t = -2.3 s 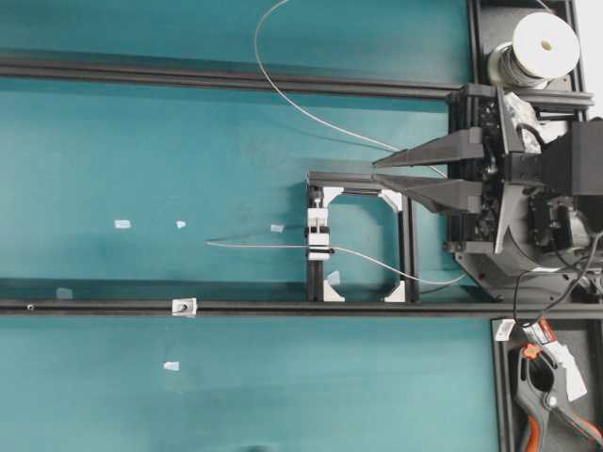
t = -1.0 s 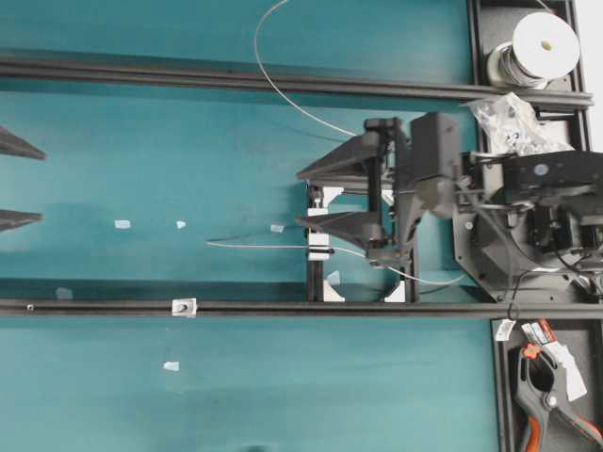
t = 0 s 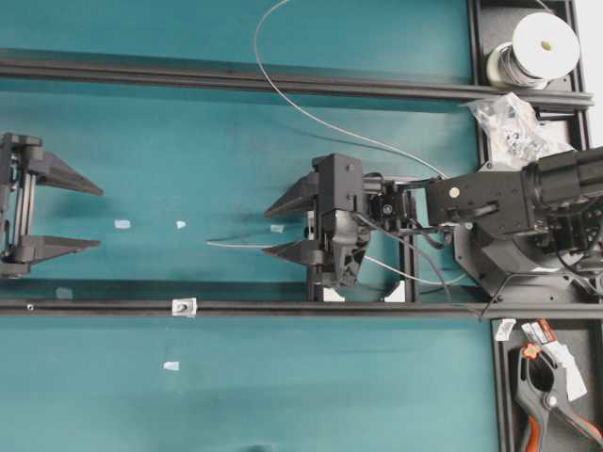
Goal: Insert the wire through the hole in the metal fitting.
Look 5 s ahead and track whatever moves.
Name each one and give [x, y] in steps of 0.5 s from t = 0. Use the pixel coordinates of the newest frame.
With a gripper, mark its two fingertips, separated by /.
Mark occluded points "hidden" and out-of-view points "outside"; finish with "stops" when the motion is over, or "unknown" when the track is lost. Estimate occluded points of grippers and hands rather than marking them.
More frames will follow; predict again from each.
robot's left gripper: [104, 188]/[100, 251] [107, 189]/[102, 251] [107, 189]/[102, 252] [107, 189]/[102, 252] [106, 189]/[102, 252] [106, 189]/[102, 252] [107, 189]/[102, 251] [107, 188]/[102, 251] [107, 188]/[102, 251] [103, 209]/[94, 273] [93, 237]/[79, 300]
robot's right gripper: [269, 253]/[273, 213] [254, 260]/[259, 221] [250, 261]/[255, 224] [251, 256]/[256, 230] [255, 243]/[255, 243] [252, 243]/[252, 242] [260, 226]/[260, 225] [270, 220]/[270, 219] [275, 218]/[275, 217] [287, 257]/[287, 256] [282, 285]/[282, 284]

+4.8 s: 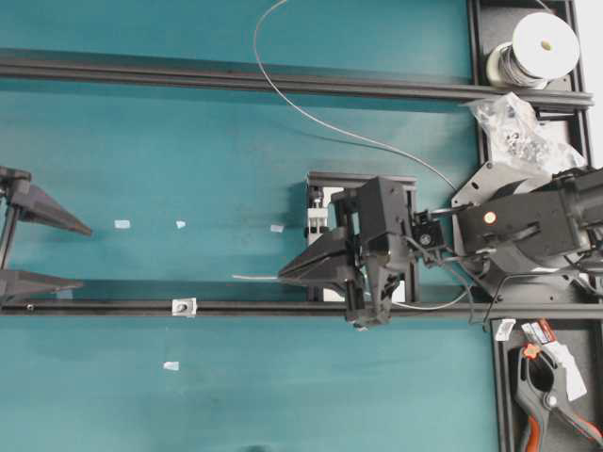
robot's left gripper: [94, 226]/[82, 289] [102, 247]/[86, 309] [113, 263]/[97, 324] [116, 266]/[100, 327] [127, 270]/[111, 331] [134, 273]/[119, 333] stops
robot's right gripper: [289, 276]/[289, 275] [278, 301]/[278, 300] [285, 315]/[285, 314] [282, 317]/[282, 316] [273, 324]/[273, 323] [267, 317]/[267, 316] [257, 314]/[257, 313] [252, 314]/[252, 313] [245, 313]/[245, 313] [240, 313]/[240, 312] [247, 304]/[247, 303]

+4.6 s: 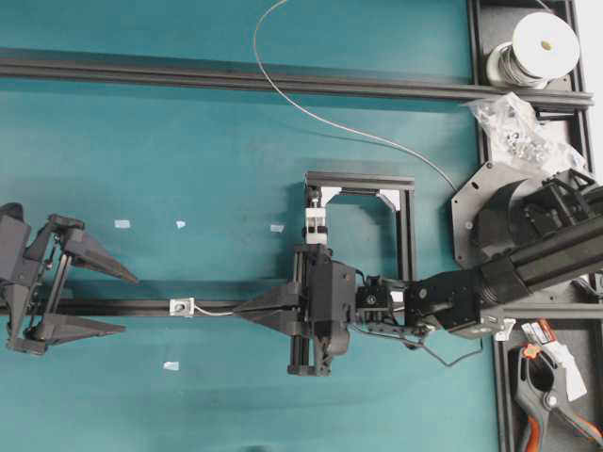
robot's left gripper: [139, 274]/[123, 335] [139, 275]/[123, 336] [138, 274]/[122, 335] [139, 275]/[123, 336] [139, 275]/[123, 336] [139, 275]/[123, 336] [143, 276]/[127, 337] [149, 278]/[133, 338] [158, 285]/[145, 338] [171, 296]/[160, 340] [172, 306]/[166, 330]
robot's right gripper: [241, 312]/[241, 311] [247, 305]/[247, 304] [247, 310]/[247, 309] [247, 312]/[247, 311] [238, 308]/[238, 307] [233, 304]/[233, 303] [223, 302]/[223, 301] [213, 308]/[213, 307] [206, 309]/[206, 308] stops

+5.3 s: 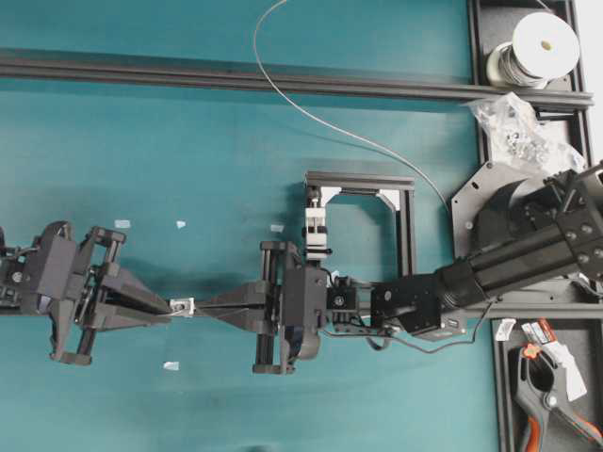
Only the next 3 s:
thin grey wire: [347, 134] [347, 134] [347, 134] [351, 138] [355, 142] [361, 141] [363, 140]
robot's left gripper: [171, 316]/[170, 318] [170, 316]/[170, 316] [168, 316]/[168, 316] [164, 315]/[164, 315] [108, 306]/[108, 306] [49, 308]/[49, 308] [51, 309]/[51, 310]
robot's right gripper: [206, 309]/[206, 308] [206, 310]/[206, 309] [204, 310]/[204, 309] [200, 343]/[208, 282] [202, 346]/[209, 285] stops

